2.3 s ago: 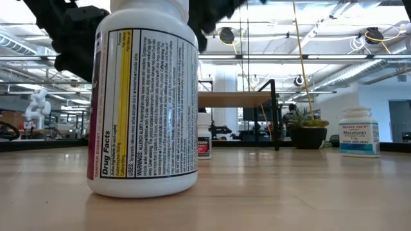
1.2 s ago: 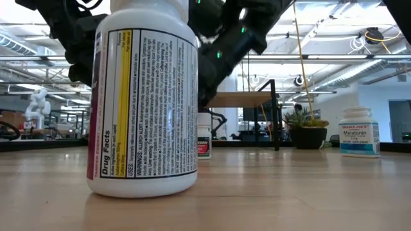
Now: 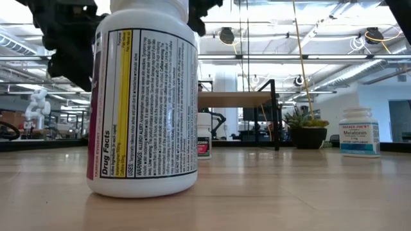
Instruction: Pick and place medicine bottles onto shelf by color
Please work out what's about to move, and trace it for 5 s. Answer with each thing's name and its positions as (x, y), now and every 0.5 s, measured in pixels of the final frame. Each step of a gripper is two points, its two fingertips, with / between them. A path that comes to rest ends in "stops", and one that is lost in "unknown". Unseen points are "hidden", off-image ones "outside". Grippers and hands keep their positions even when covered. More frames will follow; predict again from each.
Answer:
small white bottle with red and green label: (200, 136) (200, 136) (200, 136) (200, 136) (200, 136) (200, 136) (200, 136) (200, 136) (200, 136) (191, 60) (192, 70)
robot's left gripper: (91, 91)/(96, 79) (96, 92)/(102, 80) (95, 92)/(104, 80) (95, 92)/(105, 80) (93, 92)/(103, 79) (93, 91)/(100, 78) (95, 91)/(100, 79) (97, 91)/(103, 80) (101, 93)/(108, 83) (105, 92)/(114, 83) (106, 92)/(116, 83)
robot's right gripper: (162, 25)/(167, 37) (168, 63)/(174, 69) (172, 74)/(178, 77) (170, 77)/(178, 82) (173, 58)/(181, 64) (179, 29)/(181, 45) (197, 105)/(199, 114) (202, 121)/(203, 128) (198, 118)/(198, 123) (192, 47)/(194, 55) (195, 78)/(198, 80)

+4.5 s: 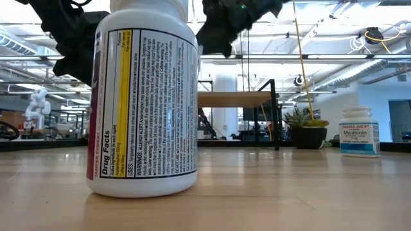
large white Drug Facts bottle: (143, 96) (143, 96) (143, 96) (143, 96) (143, 96) (143, 96) (143, 96) (143, 95) (153, 86) (179, 67) (197, 62)
small white bottle with red and green label: (191, 60) (192, 70) (194, 80) (195, 89) stops
robot's left gripper: (105, 92)/(114, 83) (106, 92)/(116, 83) (107, 94)/(117, 86) (108, 96)/(118, 88) (102, 85)/(102, 73) (97, 76)/(89, 64) (96, 56)/(83, 39) (90, 67)/(77, 51) (86, 75)/(73, 59) (102, 78)/(98, 65) (126, 80)/(130, 68)
robot's right gripper: (192, 47)/(194, 55) (195, 78)/(198, 80) (197, 83)/(200, 85) (196, 76)/(201, 81) (197, 30)/(201, 42) outside outside outside/(144, 26) outside/(141, 36) (175, 14)/(176, 33) (194, 45)/(198, 52)

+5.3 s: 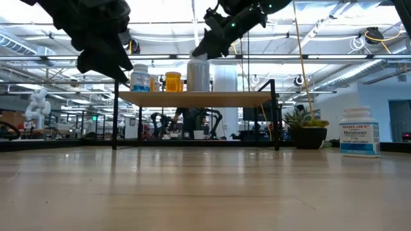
white and blue melatonin bottle: (360, 132) (360, 132) (360, 132) (360, 132) (357, 134) (345, 144) (340, 144) (317, 144) (268, 144) stops
robot's left gripper: (127, 81)/(131, 70) (126, 82)/(131, 70) (122, 79)/(127, 65) (135, 70)/(138, 56) (147, 60)/(151, 44) (147, 59)/(150, 43) (154, 78)/(160, 64) (161, 87)/(167, 75) (162, 85)/(167, 72) (224, 77)/(234, 65) (255, 134)/(272, 131)
robot's right gripper: (195, 56)/(199, 61) (194, 56)/(200, 62) (202, 20)/(209, 30) outside/(271, 17) (335, 69)/(350, 81) (347, 106)/(363, 110) (339, 113)/(372, 117) (317, 144)/(353, 155) (269, 101)/(295, 125) (269, 98)/(296, 121) (270, 76)/(294, 102)

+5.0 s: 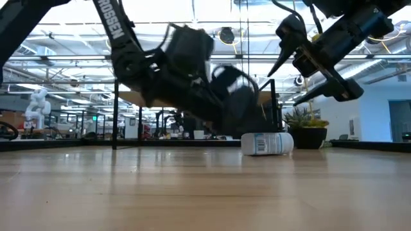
white and blue melatonin bottle: (267, 144) (267, 143) (259, 78) (251, 55) (243, 33) (242, 28) (237, 49) (231, 76) (230, 85) stops
robot's left gripper: (255, 134)/(272, 131) (254, 146)/(266, 147) (251, 81)/(263, 73) (233, 30)/(244, 27) (233, 32)/(244, 29) (232, 34)/(244, 26) (189, 38)/(201, 27) (171, 50)/(185, 40) (169, 53)/(184, 42) (168, 54)/(184, 42) (145, 45)/(159, 29)
robot's right gripper: (270, 76)/(294, 102) (274, 77)/(297, 101) (264, 41)/(273, 69) (263, 9)/(266, 38) (242, 16)/(247, 43) (242, 26)/(246, 39) (240, 38)/(244, 42) (225, 79)/(225, 80) (227, 83)/(227, 84) (225, 81)/(225, 82) (225, 44)/(228, 46)

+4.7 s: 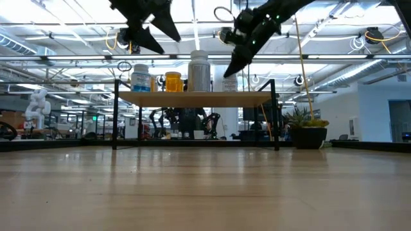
translucent bottle with pink pills: hidden hidden hidden hidden hidden hidden hidden (96, 132) (138, 141) (156, 147) (156, 147)
robot's left gripper: (164, 53)/(180, 41) (141, 44)/(153, 28) (49, 84)/(44, 66) outside outside outside (22, 157)/outside (118, 143)/(110, 142) (105, 152)/(89, 144) (147, 123)/(137, 119) (158, 158)/(148, 164)
robot's right gripper: (225, 77)/(225, 78) (219, 13)/(223, 22) outside outside outside outside outside/(173, 10) (195, 19)/(210, 39) (194, 46)/(206, 65) (194, 74)/(206, 92) (203, 62)/(213, 83)

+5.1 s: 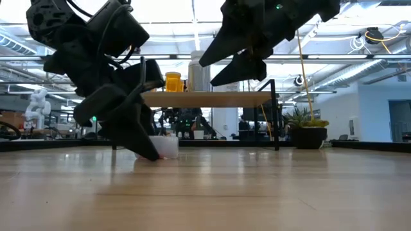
translucent bottle with pink pills: (156, 147) (160, 143) (192, 60) hidden hidden hidden (193, 0) (207, 27) (226, 64) (234, 79) (236, 82)
robot's left gripper: (158, 161)/(149, 165) (162, 151)/(161, 149) (198, 67)/(198, 57) outside outside outside outside (193, 49)/(201, 24) (161, 102)/(178, 82) (170, 91)/(186, 73) (173, 92)/(188, 71)
robot's right gripper: (203, 65)/(214, 84) (193, 44)/(203, 67) outside outside outside outside outside outside/(196, 6) (223, 61)/(227, 64) (230, 76)/(234, 78) (232, 82)/(238, 85)

